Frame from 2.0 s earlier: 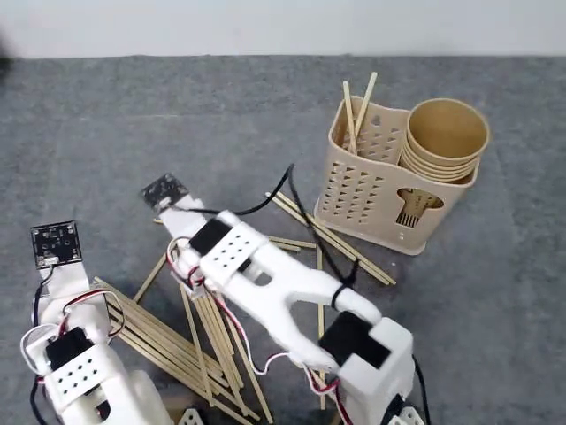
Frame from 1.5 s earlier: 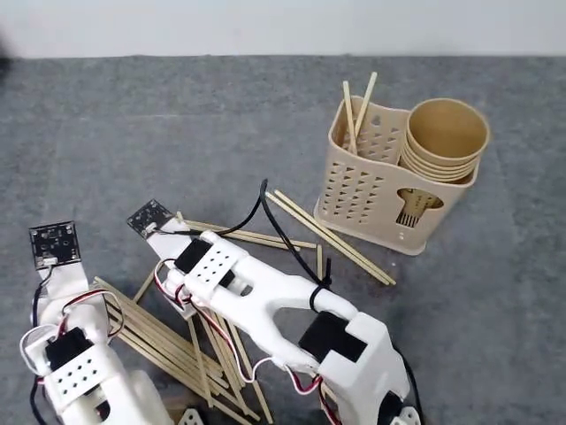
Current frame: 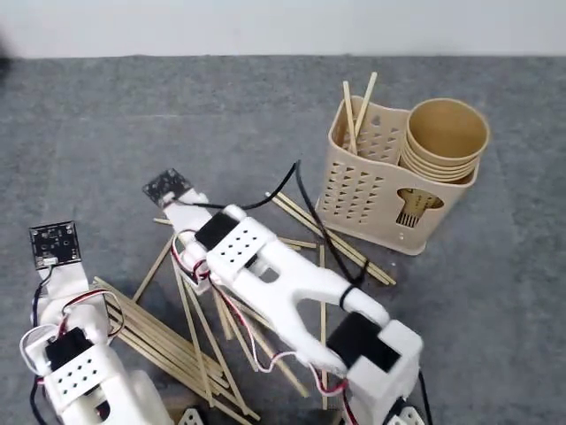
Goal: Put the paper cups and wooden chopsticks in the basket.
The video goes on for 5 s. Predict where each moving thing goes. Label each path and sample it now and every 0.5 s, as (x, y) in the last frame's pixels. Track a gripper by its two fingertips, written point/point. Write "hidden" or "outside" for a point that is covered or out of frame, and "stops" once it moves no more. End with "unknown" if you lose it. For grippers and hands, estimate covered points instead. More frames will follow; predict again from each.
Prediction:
wooden chopstick: (204, 274) (195, 233) (220, 166) (308, 70) (375, 36) (374, 62) (353, 142) stops
wooden chopstick: (221, 301) (206, 248) (225, 174) (312, 77) (378, 39) (376, 64) (356, 140) stops
wooden chopstick: (252, 329) (228, 272) (242, 203) (311, 166) (365, 236) (376, 319) (378, 309) (379, 306) (381, 304) stops
right gripper: (205, 282)/(215, 274) (190, 236)/(200, 230) (209, 165)/(223, 159) (295, 59)/(315, 55) (368, 3)/(386, 2) (371, 32)/(385, 31) (363, 63)/(411, 67) (315, 125)/(355, 119) (267, 186)/(299, 171) (219, 248)/(243, 223) (213, 237)/(226, 220)

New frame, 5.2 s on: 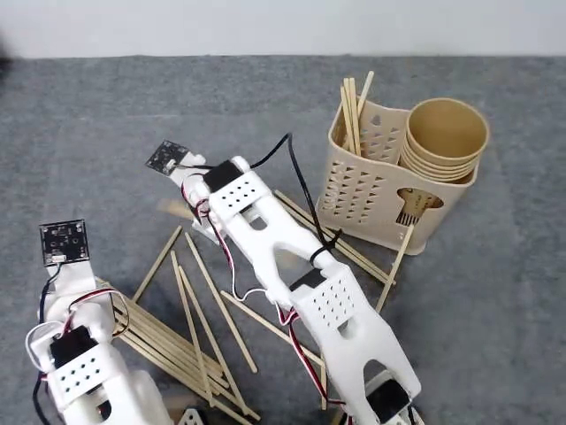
wooden chopstick: (226, 234) (232, 247) (240, 201) (287, 154) (340, 100) (380, 67) (368, 112) (361, 140) stops
wooden chopstick: (241, 234) (245, 252) (253, 207) (296, 162) (345, 107) (382, 72) (371, 113) (364, 138) stops
wooden chopstick: (192, 328) (192, 328) (192, 328) (192, 328) (192, 328) (192, 328) (192, 328) (192, 328) (192, 328) (201, 329) (223, 329)
wooden chopstick: (158, 324) (158, 324) (158, 324) (158, 324) (158, 324) (158, 324) (158, 324) (158, 324) (158, 324) (163, 321) (176, 313)
wooden chopstick: (159, 331) (159, 331) (159, 331) (159, 331) (159, 331) (159, 331) (159, 331) (159, 331) (159, 331) (164, 330) (177, 327)
wooden chopstick: (164, 354) (164, 354) (164, 354) (164, 354) (164, 354) (164, 354) (164, 354) (164, 354) (164, 354) (166, 351) (173, 344)
left gripper: (98, 303)/(103, 301) (98, 303)/(103, 301) (98, 303)/(103, 301) (98, 303)/(103, 301) (98, 303)/(103, 301) (97, 302)/(101, 300) (90, 299)/(96, 296) (89, 303)/(98, 298) (96, 317)/(115, 304) (107, 312)/(132, 299) (126, 297)/(153, 290)
right gripper: (212, 234)/(219, 222) (212, 236)/(218, 230) (228, 194)/(235, 188) (283, 151)/(291, 145) (334, 98)/(346, 95) (371, 71)/(384, 70) (346, 153)/(361, 150) (329, 218)/(338, 215) (328, 233)/(334, 230) stops

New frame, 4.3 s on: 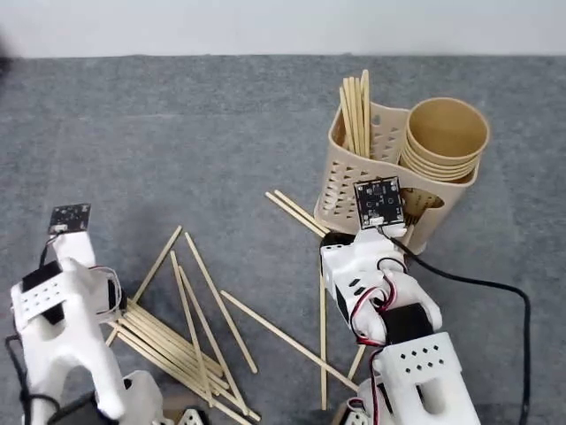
wooden chopstick: (221, 302) (221, 304) (220, 306) (220, 307) (220, 307) (220, 307) (228, 305) (233, 303) stops
wooden chopstick: (290, 341) (290, 341) (290, 341) (290, 341) (290, 341) (290, 341) (289, 346) (276, 352) (268, 354) stops
wooden chopstick: (323, 328) (323, 328) (323, 328) (323, 328) (323, 328) (323, 328) (322, 328) (308, 328) (301, 328) stops
wooden chopstick: (143, 288) (145, 291) (147, 295) (149, 297) (149, 297) (149, 297) (149, 297) (148, 299) (141, 295) (134, 288) (134, 286)
wooden chopstick: (192, 328) (214, 329) (237, 329) (253, 330) (249, 330) (249, 330) (252, 330) (248, 334) (245, 336) stops
wooden chopstick: (212, 340) (215, 339) (217, 337) (219, 336) (219, 336) (219, 336) (223, 334) (219, 314) (207, 291) (196, 256) (219, 194)
wooden chopstick: (158, 324) (171, 316) (183, 308) (193, 301) (194, 301) (194, 301) (202, 299) (210, 306) (202, 313) (190, 311) (187, 307)
wooden chopstick: (159, 331) (172, 328) (184, 325) (195, 323) (195, 323) (195, 323) (204, 323) (212, 326) (201, 328) (182, 316) (171, 299)
wooden chopstick: (162, 341) (162, 343) (162, 346) (162, 348) (162, 348) (162, 348) (158, 346) (149, 339) (139, 325) (133, 314) (133, 314)
wooden chopstick: (155, 346) (154, 348) (153, 350) (152, 352) (152, 352) (152, 352) (147, 349) (140, 343) (133, 329) (129, 319) (129, 319)
wooden chopstick: (188, 370) (193, 370) (198, 371) (202, 371) (202, 371) (202, 371) (202, 371) (195, 369) (181, 366) (174, 365) (175, 365)
wooden chopstick: (184, 379) (187, 381) (190, 383) (192, 385) (192, 385) (192, 385) (192, 385) (186, 385) (175, 391) (169, 399) (170, 401)
wooden chopstick: (164, 354) (171, 347) (177, 339) (183, 333) (182, 333) (177, 336) (175, 337) (171, 336) (158, 327) (148, 318) (148, 317)
left gripper: (99, 319)/(124, 303) (118, 303)/(144, 293) (138, 287)/(165, 284) (155, 278)/(185, 280) (166, 293)/(198, 294) (169, 299)/(199, 298) (186, 297)/(212, 297) (204, 288)/(218, 289) (203, 275)/(210, 276) (194, 246)/(201, 247) (217, 195)/(223, 196)
right gripper: (328, 236)/(334, 233) (328, 236)/(334, 233) (328, 236)/(334, 233) (328, 236)/(334, 233) (328, 236)/(334, 233) (328, 236)/(334, 233) (328, 236)/(334, 233) (328, 238)/(334, 236) (328, 240)/(334, 237) (333, 236)/(339, 233) (343, 230)/(349, 228)

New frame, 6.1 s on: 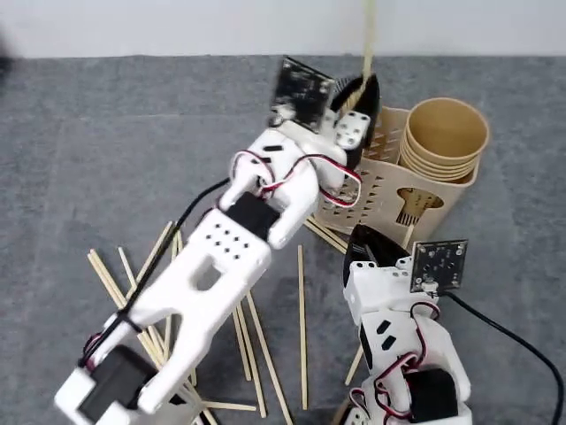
wooden chopstick: (133, 288) (133, 288) (132, 292) (131, 295) (126, 292) (113, 283) (100, 275) stops
wooden chopstick: (367, 71) (353, 130) (350, 142) stops
wooden chopstick: (187, 307) (187, 307) (187, 307) (187, 307) (187, 301) (185, 284) (184, 268) (212, 194) (271, 103) (337, 59) (355, 85)
wooden chopstick: (171, 299) (171, 299) (171, 299) (171, 299) (172, 296) (177, 287) (181, 278) (185, 284) stops
wooden chopstick: (133, 314) (133, 314) (133, 314) (133, 314) (128, 313) (116, 309) (103, 305) stops
wooden chopstick: (129, 319) (129, 319) (129, 319) (129, 319) (122, 319) (105, 321) (88, 322) stops
wooden chopstick: (175, 365) (175, 365) (175, 365) (175, 365) (170, 363) (158, 360) (146, 356) (149, 352) stops
wooden chopstick: (170, 401) (170, 401) (170, 401) (170, 401) (168, 400) (165, 397) (162, 395) (162, 388) stops
wooden chopstick: (148, 317) (148, 317) (148, 317) (148, 317) (133, 327) (95, 352) (58, 377) (59, 351) (59, 337) stops
left gripper: (363, 75)/(372, 74) (277, 100)/(309, 106) (203, 176)/(238, 185) (161, 241)/(195, 250) (166, 259)/(196, 266) (178, 258)/(197, 263) (189, 257)/(197, 259) (211, 188)/(218, 190) (271, 84)/(279, 85) (339, 20)/(348, 21) (297, 48)/(314, 49)

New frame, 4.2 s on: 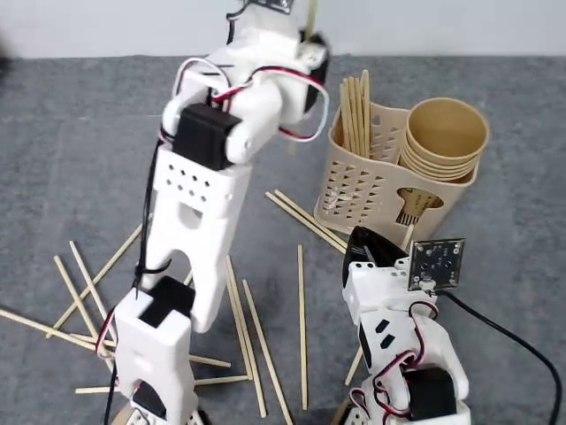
wooden chopstick: (303, 62) (360, 58) (352, 103) (345, 140) stops
wooden chopstick: (101, 305) (101, 305) (101, 305) (101, 305) (101, 305) (101, 305) (102, 305) (105, 298) (159, 221) (225, 128) (292, 55)
wooden chopstick: (88, 322) (88, 322) (88, 322) (88, 322) (88, 322) (88, 322) (90, 322) (99, 309) (155, 230) (222, 136) (289, 62)
left gripper: (305, 32)/(314, 33) (362, 12)/(371, 13) (254, 71)/(276, 72) (155, 141)/(187, 141) (91, 257)/(129, 251) (80, 328)/(121, 315) (84, 328)/(124, 317) (97, 316)/(113, 312) (152, 234)/(164, 233) (218, 137)/(230, 137) (284, 60)/(297, 61)

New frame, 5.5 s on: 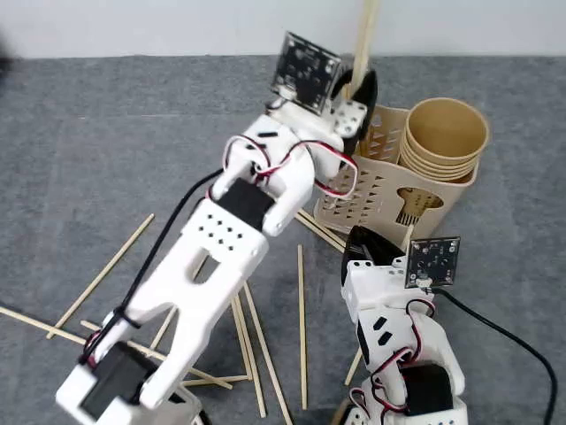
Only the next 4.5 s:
wooden chopstick: (363, 62) (378, 118) (385, 146) stops
wooden chopstick: (359, 69) (390, 111) (407, 128) stops
wooden chopstick: (157, 355) (157, 355) (157, 355) (157, 355) (157, 355) (157, 355) (155, 352) (166, 295) (164, 299) (164, 299)
wooden chopstick: (58, 334) (58, 334) (58, 334) (58, 334) (58, 334) (58, 334) (58, 321) (66, 317) (84, 297) (118, 259)
left gripper: (356, 70)/(370, 70) (272, 108)/(305, 114) (172, 180)/(208, 193) (94, 283)/(128, 309) (76, 306)/(91, 342) (86, 311)/(90, 354) (87, 322)/(91, 350) (89, 312)/(90, 319) (92, 291)/(93, 298) (134, 247)/(138, 254)

